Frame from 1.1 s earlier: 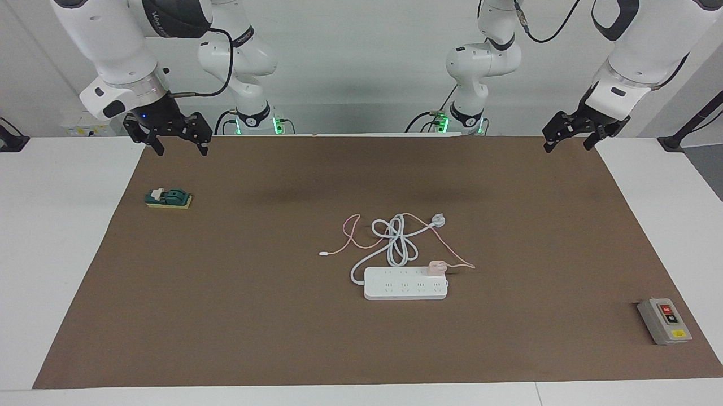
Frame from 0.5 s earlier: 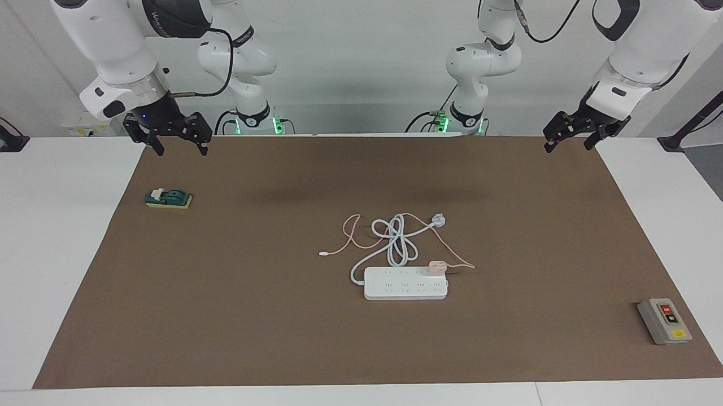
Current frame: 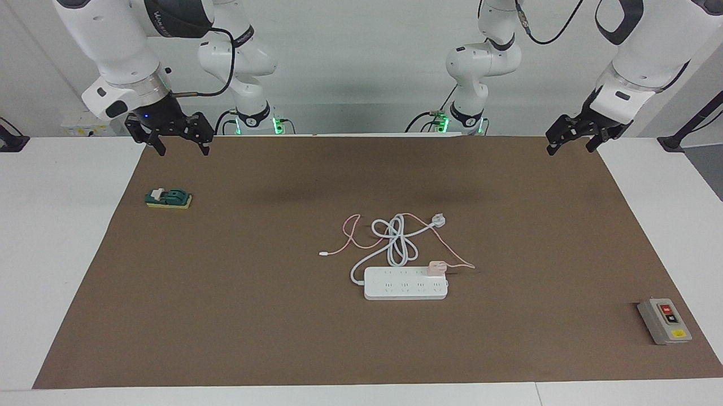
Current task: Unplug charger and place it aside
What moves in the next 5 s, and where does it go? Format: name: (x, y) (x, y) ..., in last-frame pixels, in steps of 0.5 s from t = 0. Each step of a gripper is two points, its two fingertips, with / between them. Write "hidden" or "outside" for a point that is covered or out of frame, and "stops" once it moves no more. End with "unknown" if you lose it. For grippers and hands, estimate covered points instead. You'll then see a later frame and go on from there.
robot's left gripper: (555, 152)/(590, 148) (557, 174)/(575, 154) (505, 239)/(505, 210) (460, 278)/(457, 247) (451, 289)/(447, 259) (440, 284)/(438, 256) (439, 275)/(438, 266) (439, 275)/(438, 266) (439, 275)/(438, 266) (439, 275)/(438, 266) (447, 269)/(446, 260)
robot's right gripper: (167, 152)/(207, 152) (216, 168)/(249, 173) (298, 197)/(318, 214) (366, 232)/(375, 259) (383, 257)/(387, 288) (382, 258)/(389, 289) (380, 265)/(388, 295) stops

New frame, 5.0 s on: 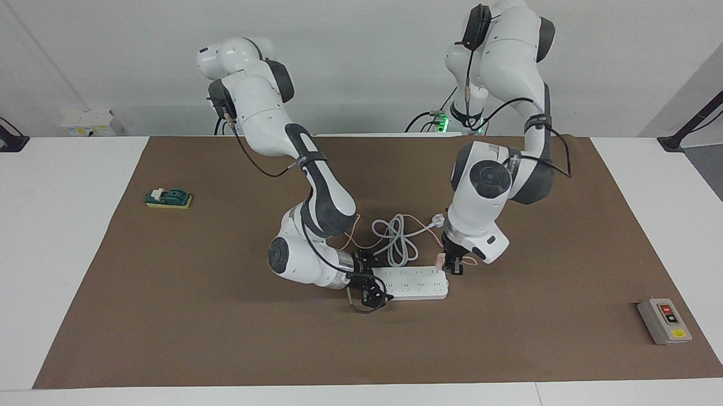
pink charger with cable: (445, 261) (506, 234) (577, 209) (566, 209) (541, 212) stops
robot's left gripper: (447, 269)/(446, 260) (511, 241)/(509, 231) (574, 217)/(577, 209) (568, 216)/(574, 210) (568, 218)/(586, 199) (571, 198)/(597, 184) (567, 155)/(602, 148) (562, 133)/(599, 129) (541, 159)/(576, 157) (545, 160)/(582, 159) (545, 160)/(582, 159)
robot's right gripper: (383, 268)/(390, 297) (383, 268)/(391, 297) (386, 268)/(394, 298) (372, 263)/(379, 294) (318, 238)/(329, 267) (218, 217)/(248, 228) (164, 195)/(207, 193) (151, 155)/(193, 154) stops

